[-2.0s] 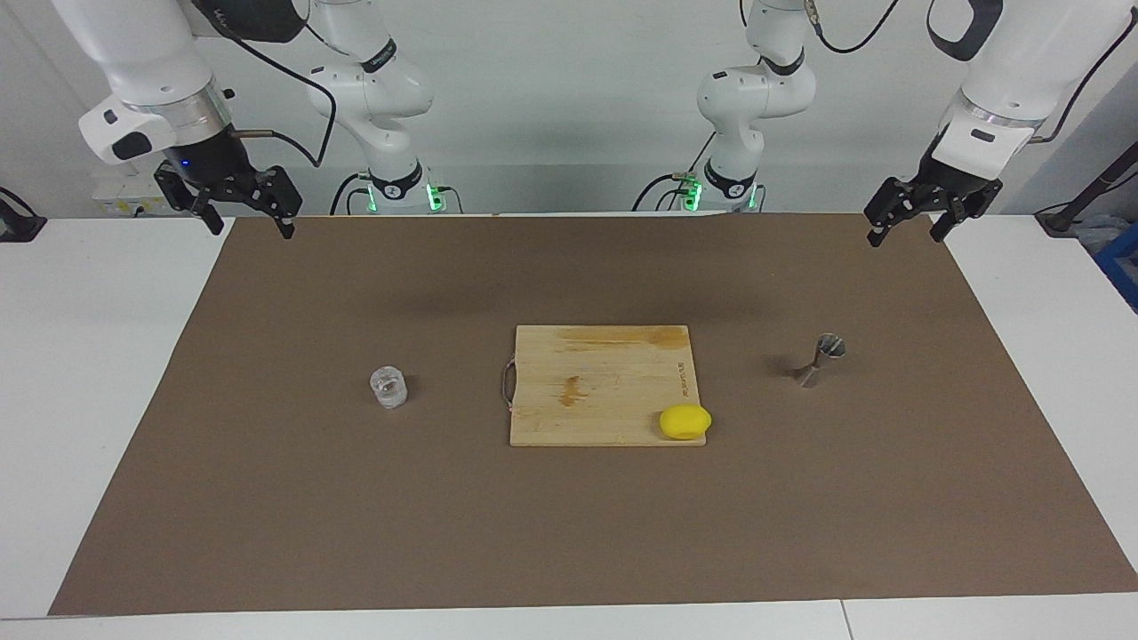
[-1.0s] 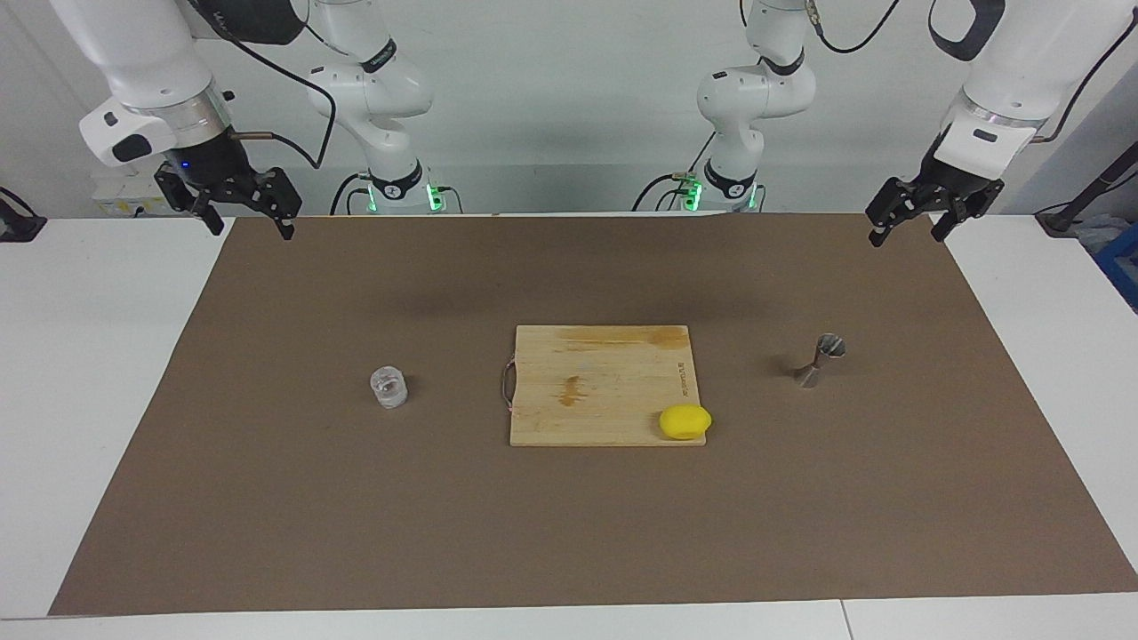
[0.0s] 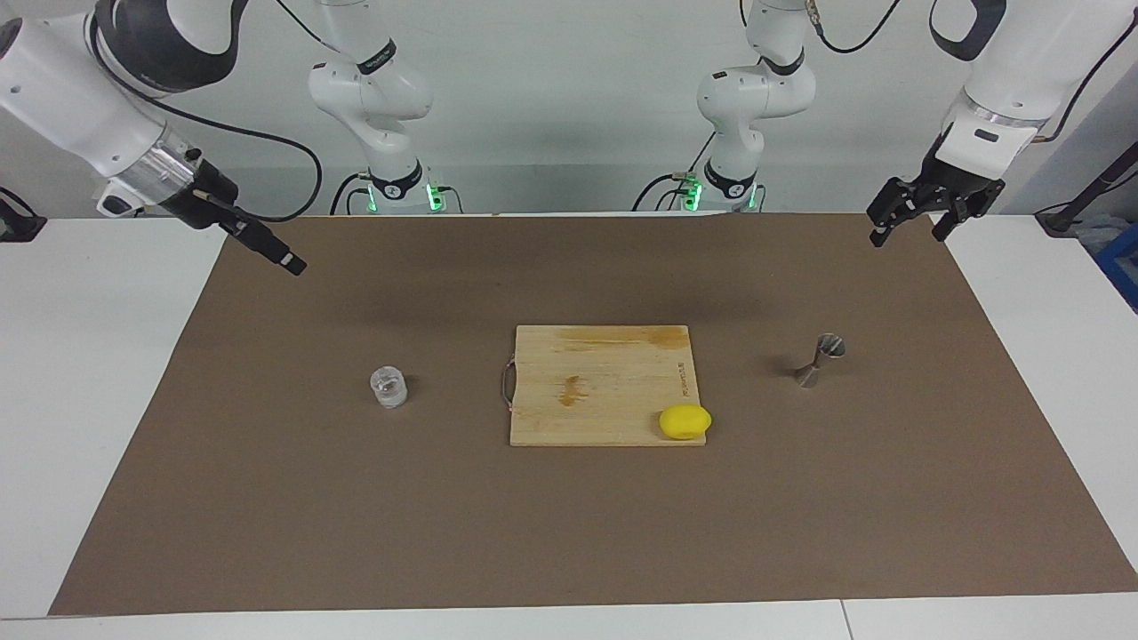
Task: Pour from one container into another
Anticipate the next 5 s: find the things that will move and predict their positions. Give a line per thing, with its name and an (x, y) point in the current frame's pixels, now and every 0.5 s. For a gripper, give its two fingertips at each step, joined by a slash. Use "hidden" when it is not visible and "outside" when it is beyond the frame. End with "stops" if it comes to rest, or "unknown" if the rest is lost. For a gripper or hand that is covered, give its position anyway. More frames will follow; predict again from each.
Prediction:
robot's left gripper: (881, 241)/(938, 235) (882, 241)/(939, 235) (879, 257)/(935, 251) (870, 287)/(923, 280) (845, 309)/(893, 302) (833, 316)/(881, 309) (825, 309)/(874, 304) (833, 300)/(884, 308) (856, 291)/(902, 319) (844, 300)/(881, 337) (840, 301)/(870, 345)
robot's right gripper: (277, 252)/(302, 270) (318, 287)/(319, 326) (340, 330)/(327, 377) (365, 353)/(354, 400) (377, 361)/(365, 407) (388, 363)/(376, 407) (392, 364)/(379, 409) (398, 364)/(386, 408) stops

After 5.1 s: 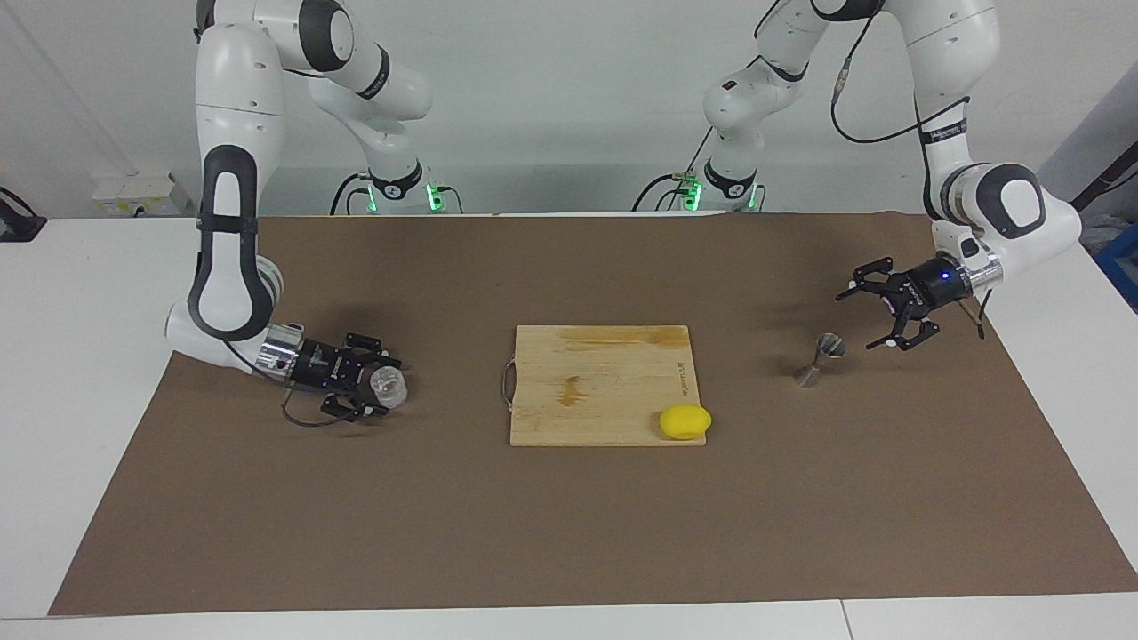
small clear glass: (388, 386) (388, 386) (389, 384) (389, 384) (386, 380) (378, 373) (377, 371) (375, 365) (374, 354) (398, 333) (432, 321)
metal jigger: (820, 359) (820, 359) (820, 359) (820, 359) (820, 359) (820, 359) (817, 359) (798, 356) (762, 343) (714, 341) (654, 345)
robot's left gripper: (841, 302)/(870, 346) (832, 317)/(863, 359) (819, 325)/(849, 365) (819, 324)/(849, 364) (818, 326)/(847, 364) (820, 339)/(837, 359) (819, 339)/(836, 360) (804, 331)/(819, 353) (765, 316)/(778, 338) (719, 313)/(731, 336) (651, 321)/(662, 345)
robot's right gripper: (400, 368)/(389, 411) (402, 371)/(392, 409) (404, 379)/(398, 403) (404, 380)/(398, 403) (401, 378)/(394, 401) (394, 368)/(387, 392) (394, 368)/(387, 392) (391, 364)/(383, 388) (392, 349)/(384, 374) (415, 328)/(408, 353) (448, 314)/(445, 339)

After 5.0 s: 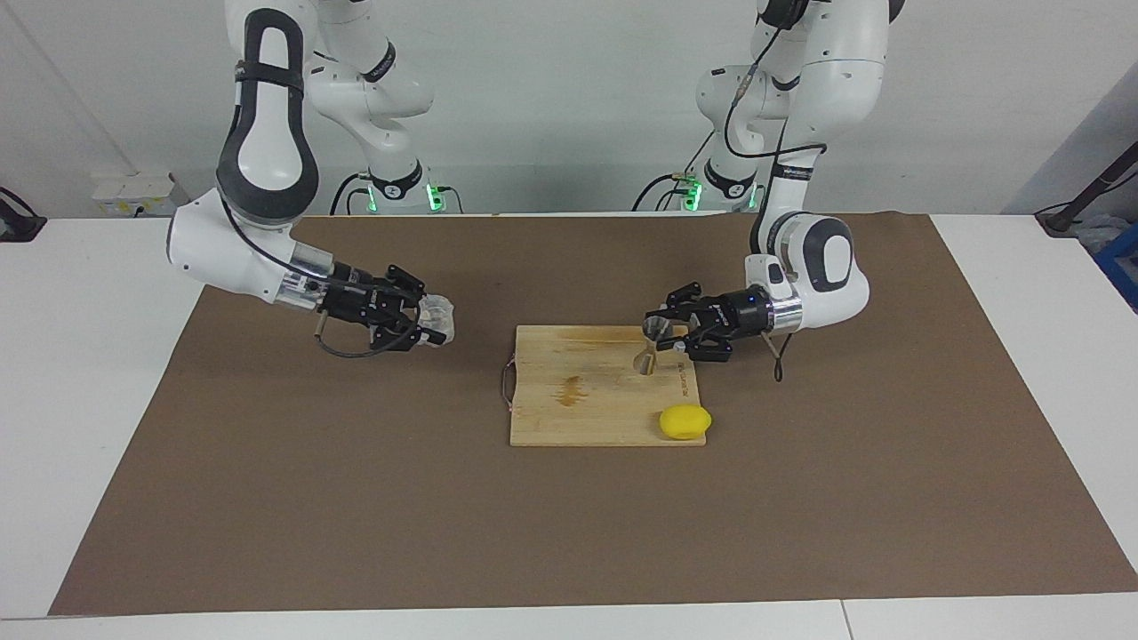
small clear glass: (434, 320) (462, 319) (477, 328) (485, 333) (493, 336) (507, 336) (523, 334) (534, 332) (546, 329) stops
metal jigger: (651, 345) (600, 351) (577, 358) stops
robot's left gripper: (647, 321)/(659, 345) (584, 328)/(597, 352) (571, 339)/(583, 361) (566, 338)/(579, 359) (565, 341)/(577, 363) (565, 343)/(577, 364) (570, 333)/(592, 372) (584, 335)/(607, 373) (616, 331)/(639, 368) (675, 323)/(697, 359) (745, 303)/(767, 335)
robot's right gripper: (449, 314)/(447, 338) (472, 315)/(471, 339) (490, 325)/(489, 350) (494, 328)/(492, 353) (502, 332)/(499, 358) (516, 333)/(515, 358) (529, 335)/(529, 359) (540, 335)/(541, 358) (550, 331)/(554, 353) stops

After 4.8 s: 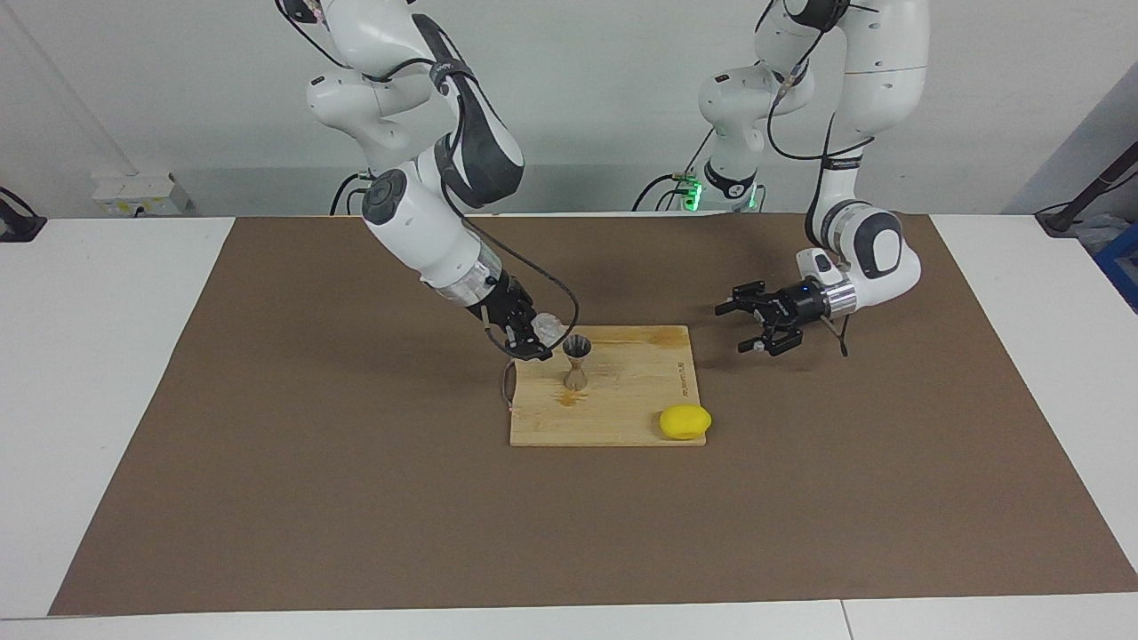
robot's left gripper: (715, 316)/(738, 350) (763, 297)/(783, 328) (827, 278)/(841, 306) (876, 249)/(886, 278) (898, 221)/(912, 256) (903, 213)/(934, 252) (885, 227)/(932, 263) (869, 236)/(925, 258) (872, 247)/(922, 247) stops

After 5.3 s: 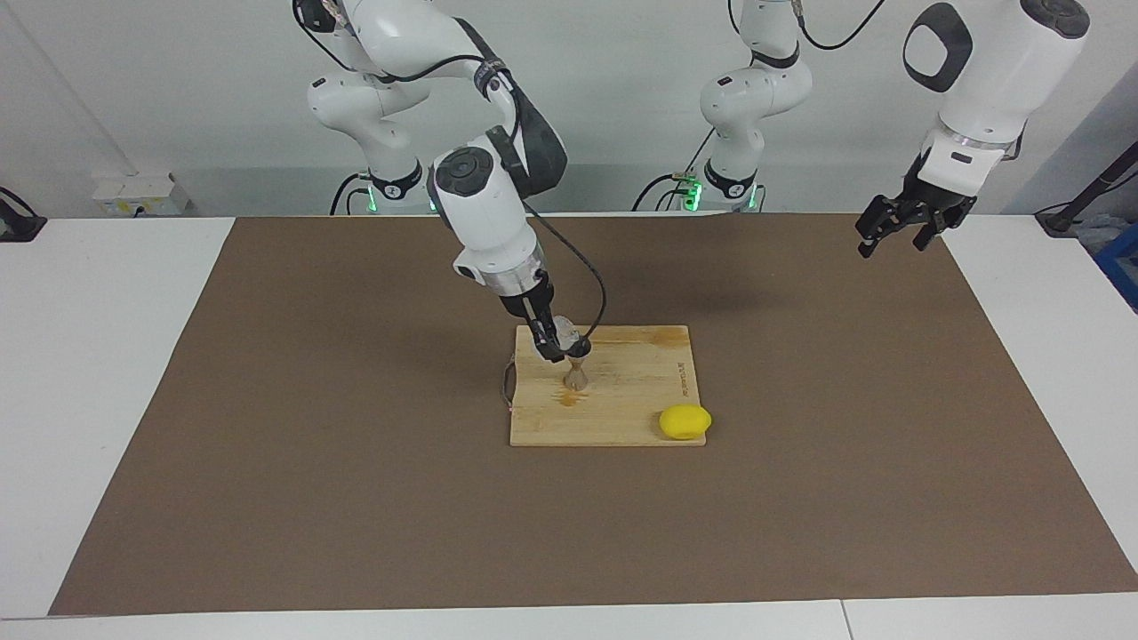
small clear glass: (562, 334) (555, 332) (518, 340) (456, 359) (421, 366) (407, 374) (398, 385) (395, 389) stops
robot's left gripper: (869, 253)/(919, 246) (896, 284)/(950, 277) (890, 294)/(945, 288) (882, 277)/(938, 271) (877, 268)/(933, 263) stops
robot's right gripper: (552, 337)/(558, 359) (558, 334)/(560, 358) (523, 337)/(522, 363) (465, 358)/(457, 385) (439, 356)/(432, 382) (419, 370)/(415, 393) (414, 383)/(408, 406) (408, 385)/(401, 408) stops

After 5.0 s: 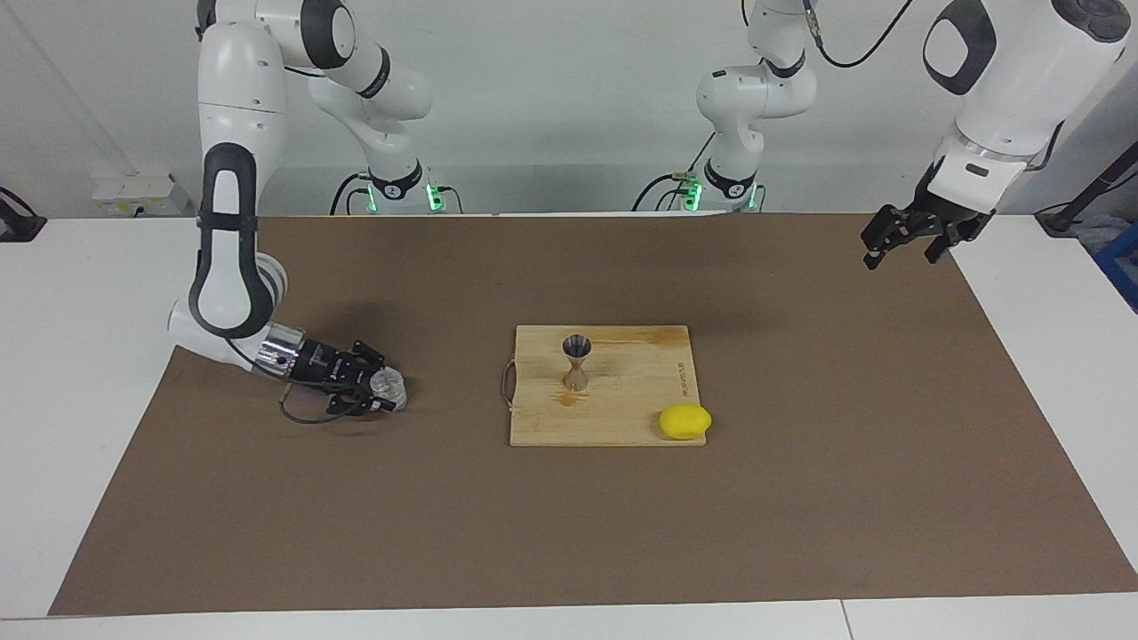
robot's right gripper: (403, 385)/(396, 407) (403, 385)/(396, 407) (403, 385)/(395, 407) (393, 379)/(378, 419) (377, 373)/(358, 415) (355, 339)/(343, 378) (355, 322)/(365, 355) (325, 320)/(368, 338) (257, 258)/(316, 269) (233, 214)/(297, 221) (227, 214)/(291, 223)

